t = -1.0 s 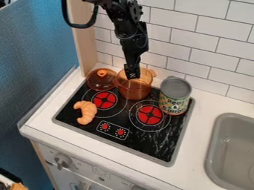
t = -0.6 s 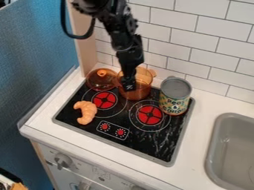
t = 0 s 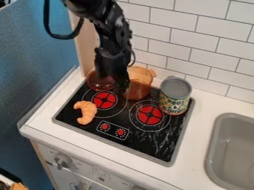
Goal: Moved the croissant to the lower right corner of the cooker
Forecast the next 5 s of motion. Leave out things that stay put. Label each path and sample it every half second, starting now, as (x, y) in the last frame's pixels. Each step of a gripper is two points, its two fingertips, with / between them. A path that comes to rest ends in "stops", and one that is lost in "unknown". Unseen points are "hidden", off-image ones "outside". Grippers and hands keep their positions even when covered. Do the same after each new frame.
orange toy croissant: (86, 112) (86, 112) (86, 112) (87, 112) (85, 112) (92, 105) (124, 109) (147, 127) (147, 139) (147, 142) (148, 142)
black robot gripper: (122, 93)/(105, 79) (115, 100)/(88, 91) (104, 107)/(78, 103) (102, 114)/(76, 112) (99, 117)/(76, 113) (106, 110)/(85, 104) (139, 119)/(121, 104) (149, 143)/(148, 124) (145, 155)/(149, 135) (146, 159)/(150, 137) (146, 161)/(150, 135)

